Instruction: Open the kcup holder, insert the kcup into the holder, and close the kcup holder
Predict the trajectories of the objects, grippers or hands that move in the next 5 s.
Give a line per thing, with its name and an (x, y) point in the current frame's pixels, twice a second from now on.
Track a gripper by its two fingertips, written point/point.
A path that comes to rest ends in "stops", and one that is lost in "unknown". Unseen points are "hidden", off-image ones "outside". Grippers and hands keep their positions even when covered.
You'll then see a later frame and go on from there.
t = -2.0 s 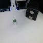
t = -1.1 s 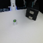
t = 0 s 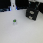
black k-cup drawer with silver handle: (32, 11) (32, 11) (32, 11) (32, 11) (32, 11) (32, 11) (32, 11) (32, 11) (32, 12) (32, 13) (31, 14)
robot gripper with teal finger pads: (30, 7)/(36, 9) (30, 9)/(36, 11) (30, 11)/(35, 13) (29, 13)/(35, 15) (29, 13)/(35, 15) (29, 13)/(35, 15) (30, 13)/(34, 15) (29, 14)/(33, 15) (29, 15)/(33, 17) (28, 17)/(33, 19) (27, 18)/(32, 21)

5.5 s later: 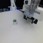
robot gripper with teal finger pads: (27, 20)/(32, 23) (27, 20)/(32, 23) (26, 19)/(33, 22) (25, 16)/(30, 21) (22, 14)/(26, 20) (19, 14)/(21, 20) (17, 16)/(18, 23) (15, 18)/(15, 25) (15, 18)/(16, 24) (15, 17)/(16, 24) (15, 19)/(16, 25)

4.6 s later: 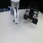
white k-cup with green lid: (15, 22) (15, 22) (15, 22) (15, 22) (15, 22) (15, 23) (15, 21) (17, 17) (19, 12) (22, 10) (23, 10)
robot gripper with teal finger pads: (15, 17)/(16, 24) (15, 19)/(16, 25) (15, 18)/(16, 25) (15, 18)/(16, 24) (15, 20)/(16, 26) (15, 22)/(16, 25) (16, 20)/(16, 23) (17, 16)/(18, 19) (19, 12)/(21, 15) (22, 10)/(23, 12) (23, 10)/(25, 12)

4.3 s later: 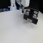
white k-cup with green lid: (21, 10) (23, 10) (24, 9) (26, 9) (28, 8) (30, 8) (31, 9) (31, 10) (31, 10) (32, 10) (32, 11)
robot gripper with teal finger pads: (21, 10)/(23, 13) (22, 10)/(24, 12) (23, 9)/(26, 12) (25, 9)/(27, 11) (26, 8)/(29, 10) (28, 8)/(32, 10) (29, 9)/(33, 11) (29, 10)/(33, 11) (30, 10)/(33, 12) (30, 10)/(34, 12) (30, 11)/(34, 12)

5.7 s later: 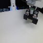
white k-cup with green lid: (32, 11) (32, 11) (31, 11) (32, 11) (32, 11) (31, 12) (31, 12) (31, 12) (31, 14) stops
robot gripper with teal finger pads: (30, 11)/(34, 12) (30, 11)/(33, 12) (30, 11)/(33, 13) (30, 11)/(34, 12) (30, 11)/(34, 12) (30, 12)/(33, 13) (29, 12)/(33, 14) (29, 12)/(34, 14) (29, 12)/(35, 14) (29, 11)/(36, 12) (28, 11)/(35, 12)

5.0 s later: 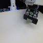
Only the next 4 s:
black k-cup drawer with silver handle: (31, 16) (31, 16) (31, 16) (31, 16) (31, 16) (31, 15) (32, 13) (32, 12) (32, 11)
robot gripper with teal finger pads: (28, 11)/(35, 12) (25, 13)/(33, 15) (24, 17)/(32, 20) (26, 21)/(33, 23) (26, 23)/(33, 23) (27, 21)/(33, 21) (29, 19)/(34, 18) (30, 16)/(34, 15) (30, 14)/(34, 14)

